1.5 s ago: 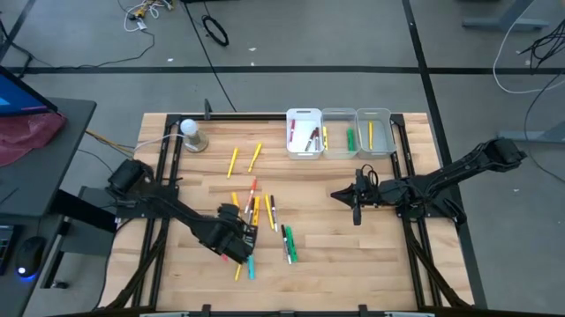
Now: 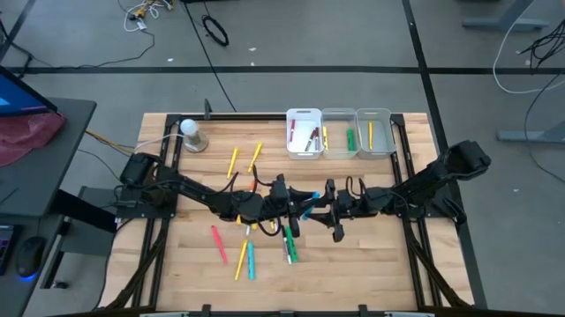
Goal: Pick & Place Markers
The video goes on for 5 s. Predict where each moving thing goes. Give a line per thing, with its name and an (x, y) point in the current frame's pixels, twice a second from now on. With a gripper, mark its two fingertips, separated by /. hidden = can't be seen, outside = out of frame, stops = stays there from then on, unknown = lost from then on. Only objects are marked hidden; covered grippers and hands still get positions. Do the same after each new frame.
blue highlighter: (310, 206) (319, 176) (329, 146) (336, 123) (332, 128) (329, 133) (326, 137) stops
robot's left gripper: (317, 194)/(319, 198) (313, 192)/(318, 202) (309, 191)/(315, 201) (309, 191)/(315, 201) (309, 191)/(315, 201) (309, 191)/(315, 201) (309, 191)/(315, 201) (297, 190)/(304, 201) (260, 192)/(269, 199) (251, 190)/(260, 194) (252, 189)/(257, 191)
robot's right gripper: (305, 215)/(304, 207) (314, 197)/(314, 194) (337, 137)/(338, 135) (335, 132)/(337, 132) (333, 139)/(335, 138) (328, 137)/(334, 135) (333, 127)/(339, 123) (332, 188)/(332, 181) (335, 215)/(335, 210) (334, 211)/(334, 206) (333, 210)/(333, 205)

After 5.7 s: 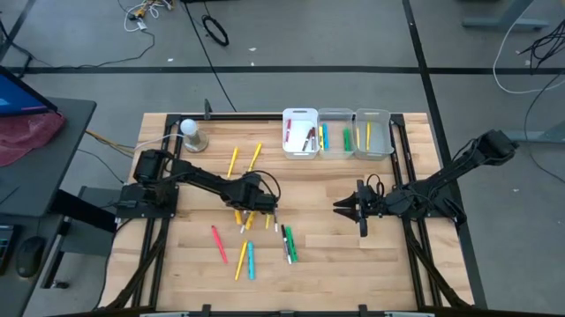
gray marker with orange-red cap: (251, 196) hidden (305, 129) (306, 120) (304, 125) hidden hidden hidden hidden (289, 143) (289, 143)
robot's left gripper: (251, 190)/(256, 192) (255, 186)/(257, 187) (299, 153)/(300, 154) (307, 118)/(309, 118) (305, 124)/(307, 124) (305, 134)/(307, 135) (303, 138)/(305, 138) (302, 140)/(306, 141) (306, 132)/(311, 135) (274, 151)/(277, 155) (251, 184)/(254, 187)

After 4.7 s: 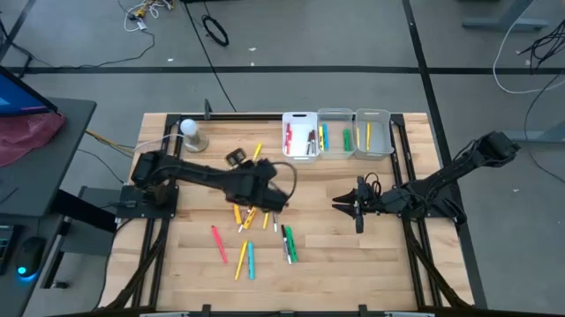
slim yellow highlighter: (267, 211) (267, 211) (267, 211) (267, 211) (267, 211) (267, 211) (267, 211) (265, 210) (263, 209) (281, 193) (297, 194)
robot's left gripper: (253, 162)/(256, 166) (256, 184)/(259, 187) (242, 178)/(250, 183) (238, 188)/(249, 194) (245, 201)/(255, 208) (254, 195)/(264, 201) (263, 198)/(272, 203) (263, 200)/(270, 203) (266, 199)/(267, 200) (280, 188)/(281, 189) (307, 192)/(307, 193)
robot's right gripper: (332, 205)/(333, 200) (332, 205)/(333, 200) (336, 209)/(335, 204) (338, 211)/(338, 209) (352, 228)/(352, 228) (334, 226)/(334, 226) (330, 221)/(330, 220) (330, 221)/(330, 220) (330, 221)/(330, 220) (327, 216)/(327, 215) (314, 211)/(314, 202)

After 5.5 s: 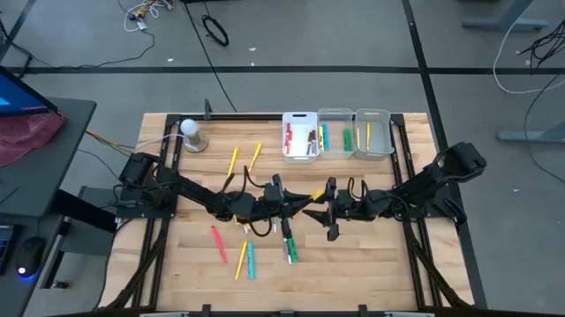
slim yellow highlighter: (310, 199) (312, 197) (349, 158) (366, 127) (366, 130) (365, 132) (364, 135) stops
robot's left gripper: (312, 197)/(313, 199) (312, 197)/(313, 201) (310, 196)/(314, 207) (310, 196)/(313, 206) (310, 196)/(313, 207) (310, 196)/(313, 206) (310, 196)/(313, 206) (310, 196)/(313, 206) (309, 195)/(312, 205) (284, 195)/(290, 206) (269, 204)/(275, 213)
robot's right gripper: (302, 211)/(302, 200) (304, 203)/(304, 201) (347, 155)/(348, 154) (366, 129)/(367, 129) (365, 133)/(366, 133) (363, 136)/(365, 136) (363, 136)/(365, 136) (365, 132)/(368, 131) (358, 132)/(358, 132) (335, 189)/(335, 189) (334, 206)/(334, 205)

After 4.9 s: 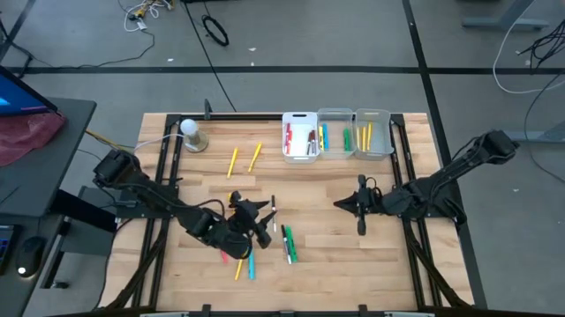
thick orange highlighter: (235, 209) (235, 209) (235, 209) (235, 209) hidden hidden hidden (237, 202) (270, 195) (301, 197) (306, 200)
robot's left gripper: (270, 202)/(277, 212) (247, 208)/(255, 214) (228, 207)/(237, 211) (225, 201)/(238, 202) (226, 200)/(236, 201) (222, 203)/(232, 203) (221, 205)/(231, 206) (225, 200)/(228, 200) (275, 189)/(278, 191) (310, 192)/(311, 196) (310, 194)/(312, 198)
robot's right gripper: (334, 204)/(334, 204) (333, 207)/(333, 202) (330, 210)/(331, 199) (329, 209)/(330, 199) (329, 208)/(330, 198) (328, 208)/(330, 198) (328, 208)/(330, 198) (328, 206)/(330, 196) (324, 207)/(325, 197) (308, 214)/(307, 200) (297, 211)/(297, 203)

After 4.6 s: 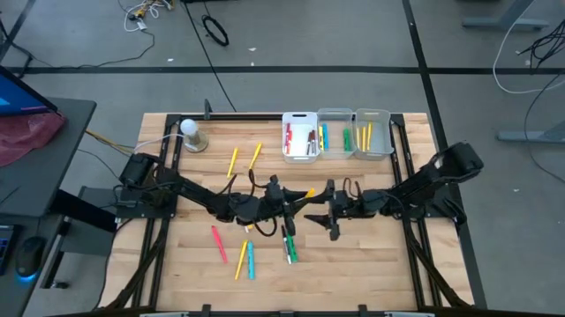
thick orange highlighter: (305, 198) (306, 201) (316, 174) (325, 148) (331, 134) stops
robot's left gripper: (310, 193)/(312, 197) (310, 194)/(312, 199) (307, 193)/(311, 204) (306, 191)/(310, 201) (306, 192)/(310, 201) (306, 192)/(310, 201) (291, 192)/(296, 201) (243, 205)/(251, 213) (220, 214)/(230, 217) (235, 215)/(244, 216) (235, 210)/(244, 211)
robot's right gripper: (304, 215)/(304, 201) (297, 209)/(297, 204) (318, 174)/(319, 171) (331, 132)/(333, 131) (330, 140)/(333, 139) (330, 139)/(336, 137) (327, 134)/(332, 129) (329, 197)/(329, 191) (330, 209)/(330, 204) stops

